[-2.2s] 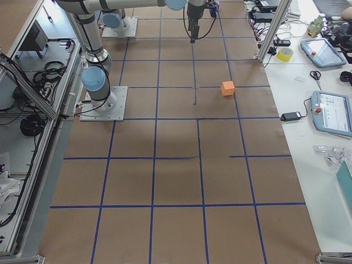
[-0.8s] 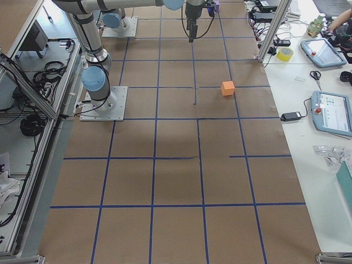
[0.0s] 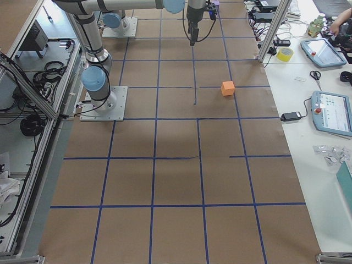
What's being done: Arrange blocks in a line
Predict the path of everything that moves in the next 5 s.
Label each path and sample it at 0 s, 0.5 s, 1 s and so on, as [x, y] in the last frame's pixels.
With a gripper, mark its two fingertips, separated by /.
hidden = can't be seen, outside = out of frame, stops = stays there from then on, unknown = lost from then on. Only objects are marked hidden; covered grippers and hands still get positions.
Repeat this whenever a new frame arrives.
orange cube: [228, 88] [228, 88] [228, 88] [228, 88] [228, 88] [228, 88] [227, 86] [226, 77] [225, 68] [223, 60] [221, 53]
robot's right gripper: [190, 35]/[192, 46] [194, 44]/[194, 56] [208, 57]/[210, 68] [223, 71]/[227, 82] [227, 80]/[232, 90] [228, 83]/[233, 93] [230, 84]/[235, 94] [233, 83]/[236, 89] [230, 66]/[231, 72] [225, 56]/[226, 61] [224, 52]/[226, 57]

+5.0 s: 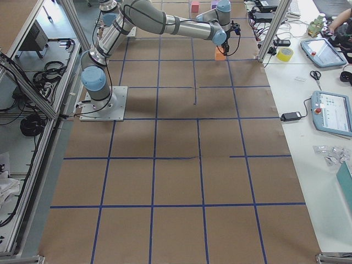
robot's left gripper: outside outside outside outside outside outside outside outside outside outside/[187, 4] [200, 20]/[200, 26]
robot's right gripper: [224, 52]/[226, 57] [224, 51]/[226, 56] [224, 52]/[226, 56] [224, 52]/[226, 56] [224, 52]/[226, 56] [224, 51]/[226, 56] [225, 46]/[228, 54] [225, 36]/[227, 45] [225, 31]/[226, 41] [219, 30]/[218, 40] [205, 30]/[208, 40]

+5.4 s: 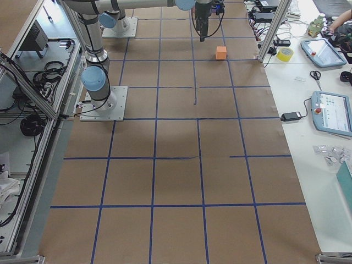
orange cube: [221, 53] [221, 53] [221, 53] [221, 53] [221, 53] [224, 47] [227, 36] [223, 18] [220, 6] hidden hidden
robot's left gripper: [206, 31]/[206, 38] [210, 42]/[210, 50] [212, 48]/[211, 55] [214, 50]/[214, 57] [217, 52]/[218, 59] [220, 52]/[220, 56] [223, 37]/[224, 41] [220, 19]/[221, 22] [215, 4]/[215, 7] outside [208, 0]/[207, 3]
robot's right gripper: [198, 32]/[202, 42] [197, 36]/[200, 47] [191, 38]/[193, 49] [190, 37]/[191, 49] [191, 38]/[193, 49] stops

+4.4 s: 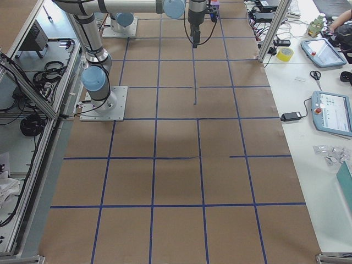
robot's left gripper: outside/[211, 0] outside/[207, 2] [206, 3]/[205, 5] [205, 0]/[205, 2] [204, 3]/[203, 5] [203, 5]/[202, 7] [202, 7]/[201, 9] [202, 8]/[201, 10] [204, 3]/[203, 7] outside outside

